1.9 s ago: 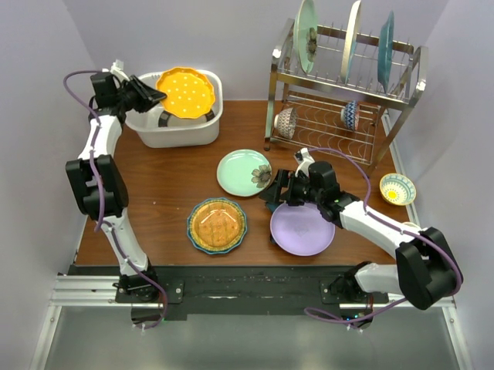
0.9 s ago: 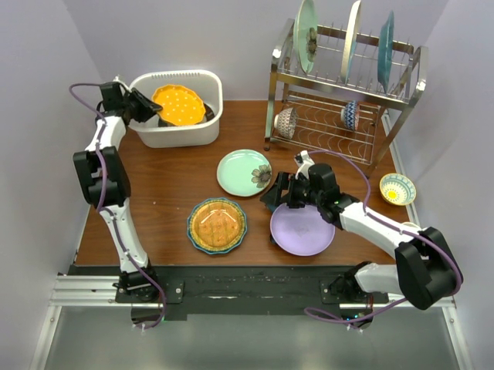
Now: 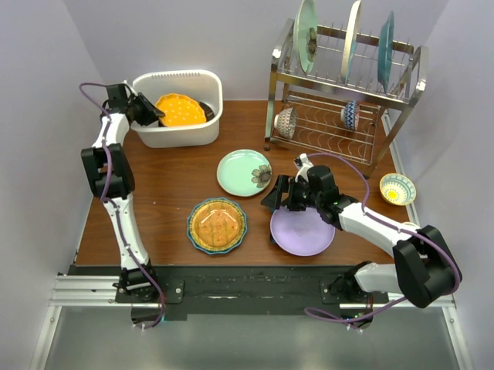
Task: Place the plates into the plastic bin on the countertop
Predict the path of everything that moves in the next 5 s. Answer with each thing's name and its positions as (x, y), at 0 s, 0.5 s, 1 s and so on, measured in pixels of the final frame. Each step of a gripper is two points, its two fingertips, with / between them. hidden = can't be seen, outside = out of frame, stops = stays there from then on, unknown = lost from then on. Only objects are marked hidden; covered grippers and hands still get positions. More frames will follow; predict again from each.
robot's left gripper: (161, 117)/(164, 114) (159, 117)/(168, 109) (155, 116)/(167, 106) (147, 92)/(160, 83) (157, 91)/(171, 84) (177, 117)/(189, 112) (194, 149)/(205, 145) (207, 168)/(217, 165) (213, 177)/(221, 173) (220, 179)/(225, 176) (223, 179)/(225, 178)
robot's right gripper: (262, 202)/(280, 203) (262, 203)/(280, 204) (262, 203)/(280, 204) (262, 203)/(280, 204) (262, 203)/(280, 204) (260, 198)/(278, 199) (257, 195)/(276, 197) (258, 193)/(277, 196) (266, 187)/(285, 192) stops

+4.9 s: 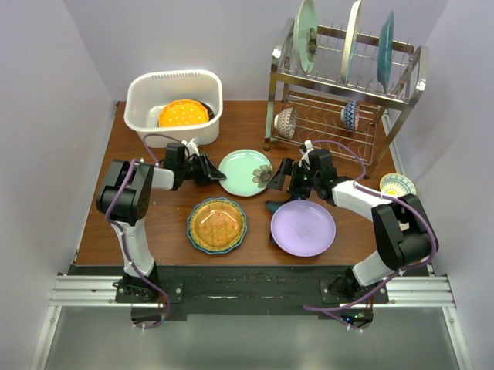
mint green flower plate: (245, 173) (247, 174) (247, 176) (245, 177) (239, 171) (232, 157) (224, 142) (217, 131) (209, 121) (205, 109) (199, 106)
robot's left gripper: (223, 179)/(226, 177) (225, 179)/(225, 179) (225, 179)/(225, 179) (224, 180)/(224, 180) (215, 172)/(215, 172) (209, 160)/(209, 160) (201, 147)/(201, 147) (191, 131)/(191, 131) (184, 128)/(184, 128) (180, 114)/(180, 114) (175, 113)/(175, 113)
robot's right gripper: (268, 185)/(286, 190) (268, 185)/(286, 190) (268, 185)/(286, 190) (267, 184)/(285, 189) (268, 183)/(286, 187) (269, 183)/(287, 186) (276, 186)/(294, 186) (278, 201)/(296, 201) (275, 211)/(294, 211) (272, 210)/(290, 212) (269, 205)/(288, 208)

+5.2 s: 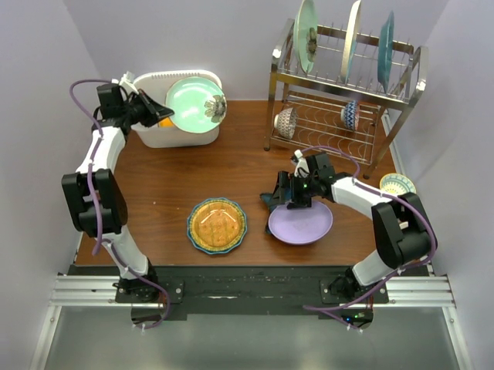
mint green flower plate: (196, 105) (192, 98) (188, 93) (184, 95) (182, 101) (182, 109) (183, 109) (181, 111) stops
robot's left gripper: (172, 112)/(172, 112) (170, 106)/(170, 106) (168, 102)/(168, 102) (165, 103)/(165, 103) (162, 108)/(162, 108) (163, 115)/(163, 115) (163, 116)/(164, 115) (160, 114)/(164, 110) (158, 118)/(167, 110) (154, 118)/(166, 109) (151, 109)/(163, 101)

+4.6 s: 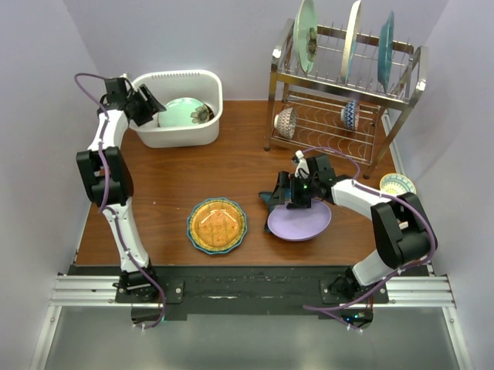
purple plate: (299, 219) (298, 219) (298, 219) (297, 218) (297, 217) (297, 217) (297, 217) (297, 217) (297, 216) (294, 212) (289, 202)
robot's left gripper: (153, 118)/(165, 109) (148, 98)/(161, 90) (169, 92)/(183, 87) (202, 134)/(217, 132) (229, 158)/(242, 159) (256, 181)/(267, 183) (269, 194)/(278, 196) (273, 200)/(281, 202) (277, 203)/(277, 203) (274, 198)/(274, 198) (268, 189)/(268, 189)
robot's right gripper: (268, 203)/(286, 206) (269, 202)/(287, 204) (268, 199)/(286, 201) (268, 196)/(286, 198) (271, 190)/(291, 191) (286, 187)/(309, 189) (302, 190)/(327, 194) (308, 199)/(333, 205) (307, 201)/(331, 207) (305, 198)/(329, 204) (303, 197)/(328, 203)

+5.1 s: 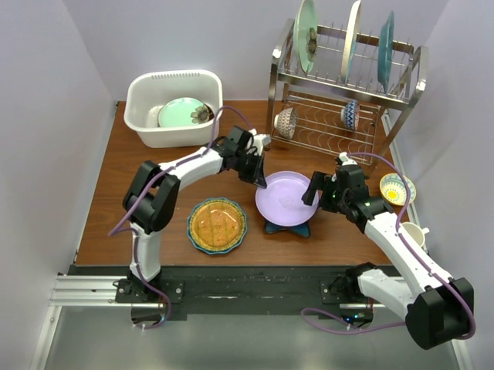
purple plate: (287, 199) (273, 189) (260, 178) (243, 160) (231, 140) (221, 121) (211, 109) (203, 98) (194, 90) (187, 89) (183, 93)
robot's left gripper: (266, 186)/(266, 186) (250, 177)/(250, 177) (239, 169)/(239, 169) (222, 154)/(222, 154) (206, 135)/(206, 135) (196, 118)/(196, 118) (186, 108)/(186, 108) (178, 104)/(178, 104) (169, 96)/(169, 96) (163, 95)/(163, 95) (159, 101)/(159, 101)

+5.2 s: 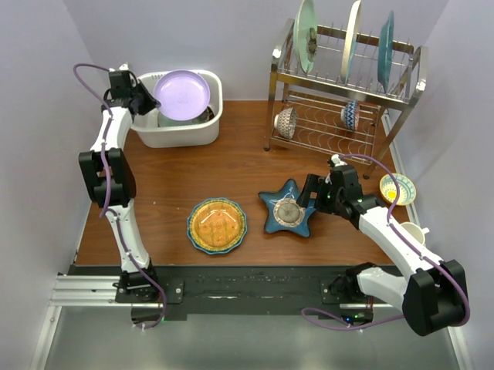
purple plate: (182, 95) (183, 105) (183, 111) stops
blue star-shaped dish: (289, 210) (289, 210) (289, 210) (289, 210) (289, 210) (289, 210) (288, 210) (287, 210) (283, 209) (279, 209) (277, 210)
robot's left gripper: (159, 104)/(159, 104) (161, 113)/(161, 113) (156, 115)/(164, 109) (147, 108)/(162, 97) (148, 89)/(165, 79) (167, 93)/(185, 86) (206, 119)/(224, 118) (225, 164)/(242, 165) (234, 181)/(249, 182) (248, 189)/(261, 191) (253, 191)/(264, 192)
robot's right gripper: (298, 201)/(321, 206) (298, 201)/(321, 206) (298, 202)/(321, 207) (298, 202)/(321, 207) (298, 202)/(321, 207) (298, 202)/(321, 207) (297, 208)/(319, 213) (289, 209)/(308, 214) (283, 204)/(301, 210) (277, 199)/(294, 205) (273, 199)/(291, 204)

